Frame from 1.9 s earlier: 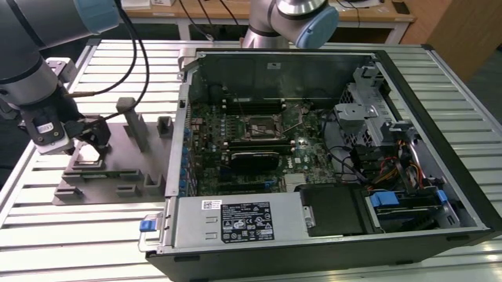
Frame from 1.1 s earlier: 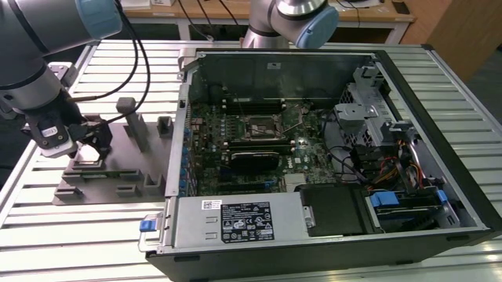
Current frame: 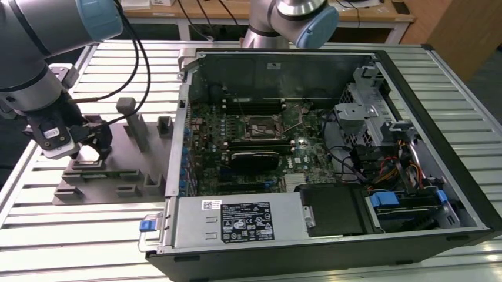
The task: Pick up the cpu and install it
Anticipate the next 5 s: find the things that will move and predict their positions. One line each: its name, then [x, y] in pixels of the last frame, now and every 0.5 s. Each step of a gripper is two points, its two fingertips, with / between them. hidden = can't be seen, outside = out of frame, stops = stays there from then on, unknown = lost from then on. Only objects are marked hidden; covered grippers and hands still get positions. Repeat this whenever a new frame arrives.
silver CPU chip: [89, 155] [89, 155] [89, 155] [89, 155] [89, 155] [89, 155] [88, 154] [87, 152] [86, 151] [84, 148] [82, 145]
gripper: [110, 157]/[82, 157] [109, 157]/[84, 157] [108, 156]/[84, 156] [108, 156]/[83, 156] [108, 156]/[83, 156] [107, 156]/[83, 156] [106, 156]/[85, 156] [105, 155]/[84, 155] [104, 153]/[82, 153] [102, 151]/[81, 151] [100, 148]/[79, 148]

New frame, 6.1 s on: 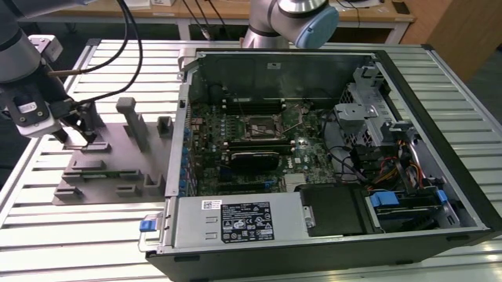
silver CPU chip: [78, 139] [75, 135] [73, 132] [70, 129] [68, 125] [66, 122] [64, 120] [62, 116] [59, 112] [56, 109] [53, 104]
gripper: [96, 142]/[74, 142] [94, 139]/[72, 139] [93, 136]/[70, 136] [90, 132]/[67, 132] [88, 129]/[65, 129] [87, 127]/[63, 126] [85, 124]/[61, 124] [83, 121]/[59, 121] [82, 118]/[57, 117] [80, 114]/[55, 114] [78, 111]/[52, 110]

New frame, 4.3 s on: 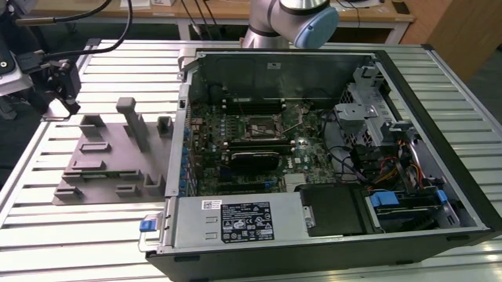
silver CPU chip: [57, 110] [54, 106] [51, 102] [48, 97] [45, 93] [42, 89] [39, 84] [36, 79] [35, 77] [35, 76] [41, 76]
gripper: [81, 116]/[56, 115] [79, 112]/[53, 112] [76, 108]/[51, 108] [74, 104]/[48, 104] [71, 100]/[45, 100] [69, 95]/[42, 95] [66, 91]/[39, 91] [64, 87]/[36, 87] stops

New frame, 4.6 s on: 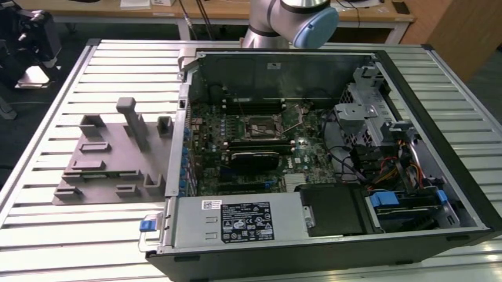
silver CPU chip: [35, 76] [42, 76] [50, 76] [56, 76] [62, 76] [68, 76] [74, 76] [79, 75] [85, 75] [91, 75] [97, 75]
gripper: [63, 84]/[35, 84] [68, 84]/[40, 84] [76, 84]/[48, 84] [82, 84]/[55, 84] [88, 84]/[61, 84] [94, 84]/[66, 84] [99, 84]/[72, 84] [104, 84]/[77, 84] [109, 84]/[82, 84] [115, 84]/[88, 84] [120, 84]/[93, 84]

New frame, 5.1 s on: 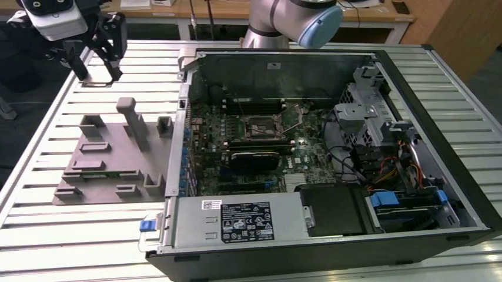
silver CPU chip: [98, 75] [105, 75] [112, 75] [121, 75] [129, 75] [137, 75] [145, 75] [153, 75] [161, 75] [169, 74] [176, 74]
gripper: [121, 84]/[94, 84] [127, 84]/[100, 84] [134, 84]/[107, 84] [141, 84]/[114, 84] [149, 84]/[122, 84] [157, 84]/[130, 84] [165, 84]/[138, 84] [173, 84]/[146, 83] [180, 84]/[154, 83] [187, 84]/[161, 83] [194, 84]/[168, 83]

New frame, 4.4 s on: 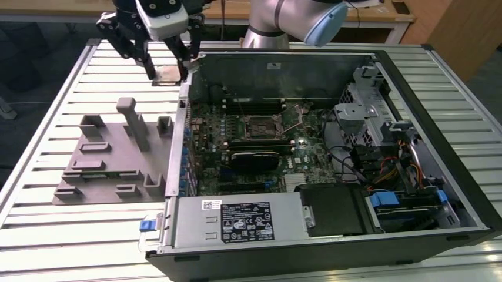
silver CPU chip: [167, 74] [175, 74] [182, 74] [189, 74] [195, 74] [201, 74] [207, 74] [215, 74] [224, 74] [234, 74] [242, 73]
gripper: [186, 84]/[159, 83] [193, 84]/[167, 83] [200, 83]/[174, 83] [207, 83]/[181, 83] [214, 83]/[188, 83] [219, 83]/[193, 83] [224, 83]/[198, 83] [230, 83]/[204, 83] [239, 83]/[214, 83] [249, 83]/[223, 82] [257, 82]/[231, 82]

